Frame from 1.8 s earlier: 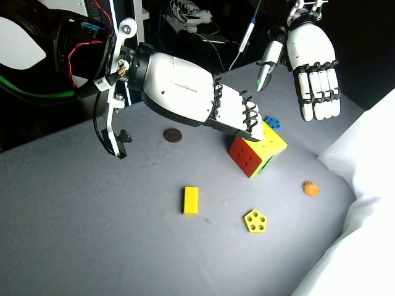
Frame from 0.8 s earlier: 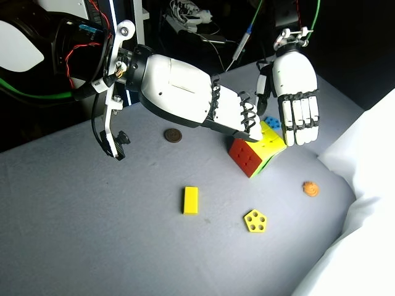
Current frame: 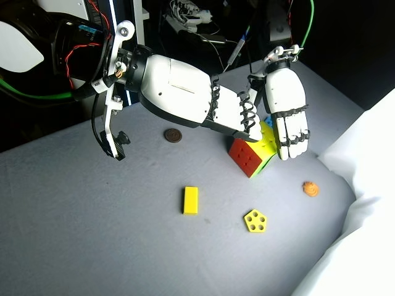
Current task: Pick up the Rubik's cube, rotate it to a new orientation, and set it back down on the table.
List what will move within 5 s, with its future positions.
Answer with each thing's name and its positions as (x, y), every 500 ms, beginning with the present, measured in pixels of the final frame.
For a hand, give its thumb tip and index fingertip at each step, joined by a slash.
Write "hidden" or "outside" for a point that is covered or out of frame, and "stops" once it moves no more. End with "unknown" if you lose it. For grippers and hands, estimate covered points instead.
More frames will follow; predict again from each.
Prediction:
Rubik's cube: (258, 149) (258, 149) (258, 149) (258, 149) (258, 149) (256, 149) (254, 142) (257, 132) (261, 129) (264, 128) (265, 128)
left robot hand: (221, 107)/(255, 116) (221, 107)/(255, 116) (221, 107)/(255, 116) (221, 107)/(256, 115) (221, 107)/(256, 115) (220, 107)/(255, 116) (220, 106)/(257, 116) (222, 99)/(267, 109) (224, 85)/(271, 92) (225, 84)/(261, 89) (226, 88)/(259, 93)
right robot hand: (251, 118)/(284, 158) (252, 121)/(287, 163) (252, 124)/(287, 167) (252, 125)/(288, 169) (253, 125)/(286, 169) (253, 123)/(280, 166) (251, 117)/(276, 157) (251, 107)/(282, 146) (254, 103)/(288, 143) (255, 101)/(292, 141) (255, 101)/(294, 141)

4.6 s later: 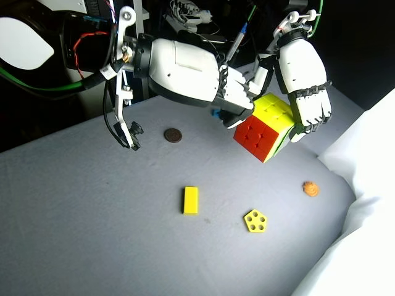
Rubik's cube: (265, 128) (265, 128) (267, 128) (268, 128) (269, 127) (271, 126) (273, 126) (275, 125) (276, 125) (279, 125) (281, 125)
left robot hand: (225, 86)/(259, 92) (227, 89)/(259, 94) (226, 93)/(257, 99) (226, 96)/(256, 102) (226, 98)/(257, 104) (223, 101)/(252, 110) (224, 102)/(254, 111) (224, 107)/(252, 117) (225, 110)/(254, 119) (226, 117)/(254, 126) (228, 118)/(255, 127)
right robot hand: (255, 101)/(293, 141) (255, 101)/(294, 141) (256, 101)/(295, 141) (257, 101)/(295, 141) (258, 101)/(296, 141) (255, 104)/(297, 141) (256, 105)/(299, 140) (257, 107)/(302, 139) (258, 108)/(304, 139) (261, 110)/(309, 139) (262, 109)/(310, 138)

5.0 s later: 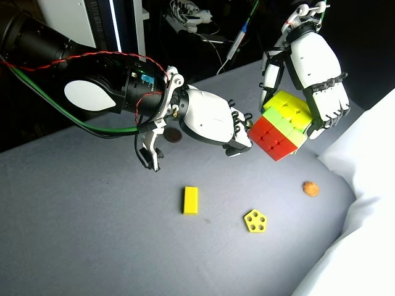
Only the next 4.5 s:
Rubik's cube: (281, 125) (277, 125) (273, 126) (266, 128) (250, 132) (245, 135) (242, 138) (240, 140) stops
left robot hand: (228, 118)/(255, 127) (220, 119)/(250, 135) (211, 119)/(245, 141) (203, 110)/(242, 141) (211, 103)/(256, 132) (214, 102)/(260, 130) (215, 102)/(262, 128) (216, 102)/(264, 127) (216, 102)/(266, 126) (216, 102)/(268, 125)
right robot hand: (262, 109)/(310, 138) (259, 107)/(306, 138) (255, 106)/(301, 139) (250, 108)/(292, 142) (241, 111)/(274, 145) (238, 113)/(267, 148) (236, 115)/(263, 151) (234, 113)/(264, 150) (231, 105)/(271, 145) (229, 97)/(279, 140)

